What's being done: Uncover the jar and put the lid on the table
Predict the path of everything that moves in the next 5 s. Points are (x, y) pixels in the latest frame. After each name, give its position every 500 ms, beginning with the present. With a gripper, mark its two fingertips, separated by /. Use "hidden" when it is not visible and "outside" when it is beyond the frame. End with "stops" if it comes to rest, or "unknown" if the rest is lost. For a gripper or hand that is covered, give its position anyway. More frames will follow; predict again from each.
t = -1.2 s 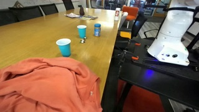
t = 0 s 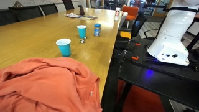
black robot gripper: outside outside outside (103, 9)/(110, 8) (98, 16)/(106, 15) (95, 19)/(103, 18) (95, 21)/(102, 20) (95, 23)/(102, 22) (94, 24)/(102, 23) (94, 25)/(101, 23) (93, 25)/(100, 24)

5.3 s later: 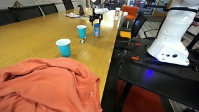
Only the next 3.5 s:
blue jar lid: (97, 25) (97, 25) (96, 24) (94, 21) (92, 27) (89, 40) (88, 48) (88, 48)
black robot gripper: (92, 26)/(100, 24) (93, 26)/(99, 24) (93, 25)/(99, 23) (91, 23)/(97, 21) (89, 29)/(94, 26) (87, 42)/(90, 38) (87, 46)/(89, 41) (86, 45)/(88, 40)

